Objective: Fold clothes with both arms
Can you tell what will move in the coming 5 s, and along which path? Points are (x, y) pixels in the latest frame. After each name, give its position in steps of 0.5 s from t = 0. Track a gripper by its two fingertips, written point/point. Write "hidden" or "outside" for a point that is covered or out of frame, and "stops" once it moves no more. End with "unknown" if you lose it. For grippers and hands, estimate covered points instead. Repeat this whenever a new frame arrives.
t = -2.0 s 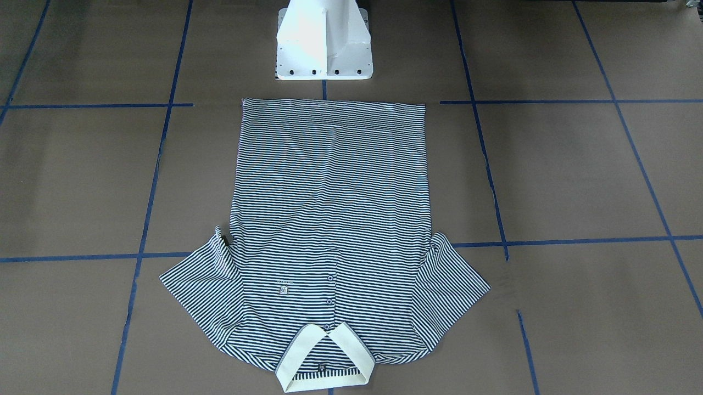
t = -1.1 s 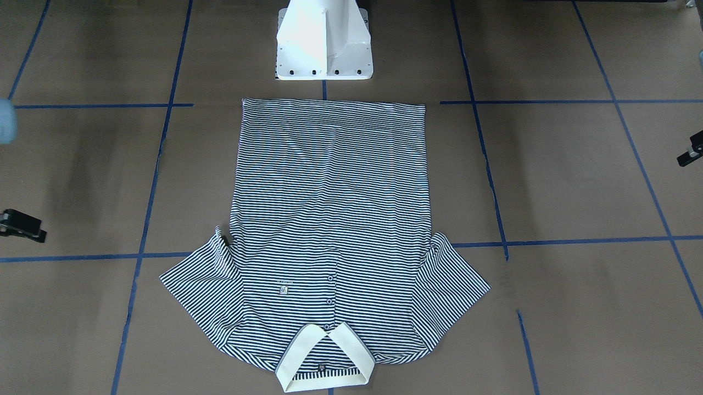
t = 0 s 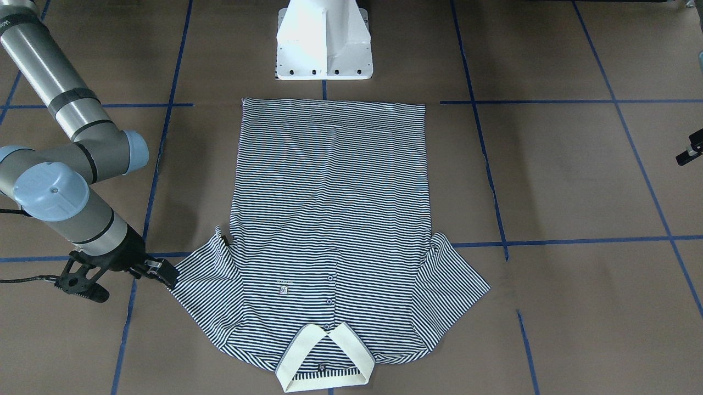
robot's left gripper: outside/(678, 164) outside/(678, 163) outside/(678, 162) outside/(678, 162) outside/(678, 161) outside/(676, 164) (657, 221)/(618, 208) (561, 273)/(522, 269) (504, 288)/(471, 288) (497, 289)/(471, 290) (479, 292)/(477, 292)
robot's right gripper: (174, 286)/(143, 276) (184, 279)/(157, 272) (181, 278)/(169, 275) (189, 274)/(189, 274) (249, 287)/(249, 287) (293, 287)/(284, 285) (319, 275)/(279, 271) (291, 246)/(252, 244) (279, 243)/(240, 242) (277, 245)/(238, 243) (274, 247)/(234, 245)

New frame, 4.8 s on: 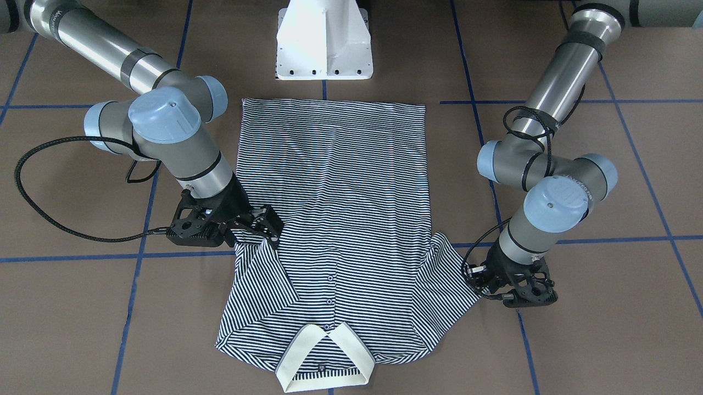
robot's left gripper: (489, 291)/(474, 292) (478, 293)/(477, 293) (494, 293)/(484, 295) (497, 291)/(476, 294) (491, 289)/(472, 292) (475, 290)/(473, 290) (427, 279)/(427, 279) (380, 275)/(379, 275) (375, 275)/(358, 276) (409, 216)/(383, 212) (430, 190)/(406, 185)
robot's right gripper: (275, 246)/(236, 244) (269, 250)/(230, 247) (267, 252)/(228, 249) (266, 253)/(227, 249) (266, 253)/(227, 250) (264, 253)/(225, 249) (262, 252)/(223, 249) (256, 255)/(217, 252) (257, 254)/(218, 250) (276, 184)/(241, 179) (273, 113)/(245, 104)

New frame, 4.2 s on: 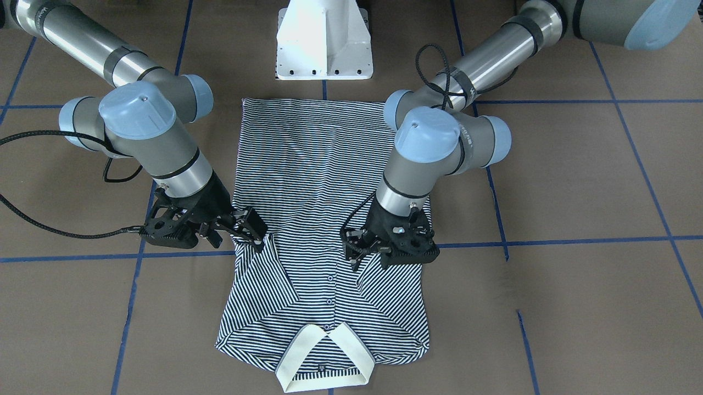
striped polo shirt: (328, 237) (328, 237) (328, 237) (328, 237) (328, 237) (328, 237) (328, 237) (328, 236) (328, 228) (326, 218) (325, 209)
robot's left gripper: (390, 253)/(363, 253) (419, 198)/(394, 193) (438, 188)/(414, 184) (437, 183)/(412, 179) (435, 181)/(408, 177) (440, 176)/(414, 172) (434, 144)/(411, 142) (434, 118)/(414, 118) (430, 113)/(413, 113) (421, 111)/(419, 111) (405, 80)/(405, 80)
robot's right gripper: (263, 236)/(225, 232) (281, 145)/(248, 138) (269, 103)/(245, 92) (263, 105)/(241, 93) (257, 107)/(242, 98) (248, 103)/(248, 103) (249, 98)/(249, 97) (250, 96)/(249, 96) (249, 96)/(249, 96) (249, 96)/(249, 96) (245, 76)/(244, 76)

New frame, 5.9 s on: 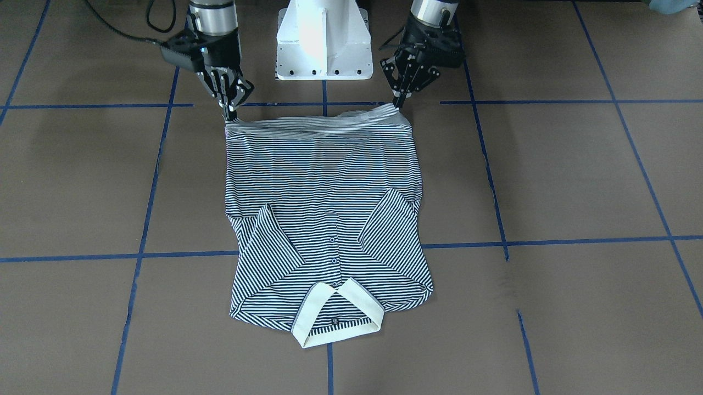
striped polo shirt: (326, 222) (331, 237) (336, 252) (335, 254) (334, 254) (333, 254) (333, 255) (333, 255) (333, 255) (309, 214) (281, 169)
robot's left gripper: (397, 105)/(396, 105) (437, 207)/(437, 207) (458, 282)/(457, 282) (465, 298)/(463, 299) (472, 298)/(453, 300) (473, 298)/(453, 299) (475, 298)/(455, 299) (476, 299)/(456, 300) (476, 299)/(456, 300) (476, 298)/(455, 299) (471, 295)/(450, 296)
robot's right gripper: (231, 115)/(231, 115) (223, 206)/(222, 206) (228, 285)/(227, 285) (223, 310)/(223, 309) (230, 311)/(221, 306) (247, 271)/(216, 256) (249, 217)/(222, 203) (247, 204)/(222, 192) (243, 202)/(232, 198) (240, 171)/(239, 171) (225, 82)/(224, 82)

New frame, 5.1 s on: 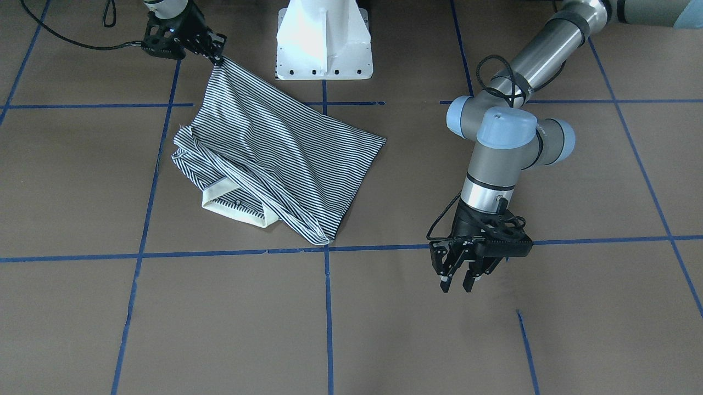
striped polo shirt: (275, 158) (274, 158) (274, 158) (274, 158) (274, 158) (285, 164) (308, 176) (332, 189) (350, 201) (361, 213) (372, 224)
robot's left gripper: (466, 290)/(445, 291) (434, 224)/(412, 221) (408, 171)/(386, 170) (388, 147)/(366, 149) (387, 139)/(365, 144) (386, 140)/(367, 144) (382, 148)/(381, 148) (426, 189)/(425, 189) (445, 281)/(444, 281) (494, 311)/(474, 314) (514, 291)/(495, 293)
robot's right gripper: (222, 66)/(221, 66) (225, 69)/(203, 65) (214, 118)/(185, 112) (199, 146)/(169, 139) (200, 151)/(170, 143) (203, 152)/(172, 144) (204, 152)/(173, 145) (204, 153)/(174, 145) (209, 153)/(178, 146) (257, 160)/(225, 154) (322, 156)/(287, 148)

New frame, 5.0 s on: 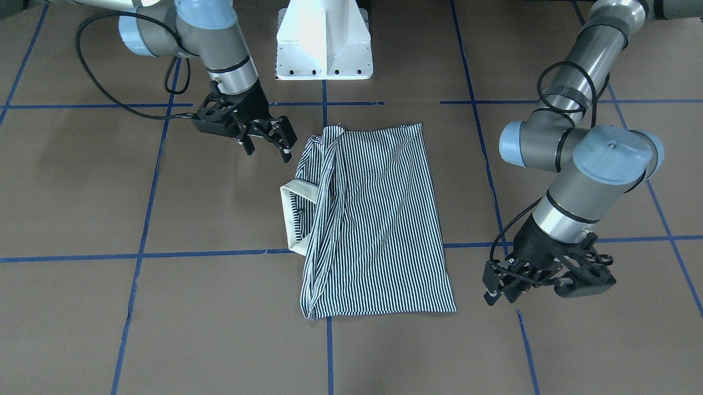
robot's right gripper: (318, 155)/(283, 148) (351, 162)/(315, 155) (353, 163)/(318, 157) (344, 162)/(309, 156) (301, 155)/(265, 151) (280, 152)/(243, 149) (308, 157)/(275, 148) (328, 158)/(304, 147) (329, 155)/(306, 143) (327, 155)/(305, 142) (317, 151)/(314, 149)

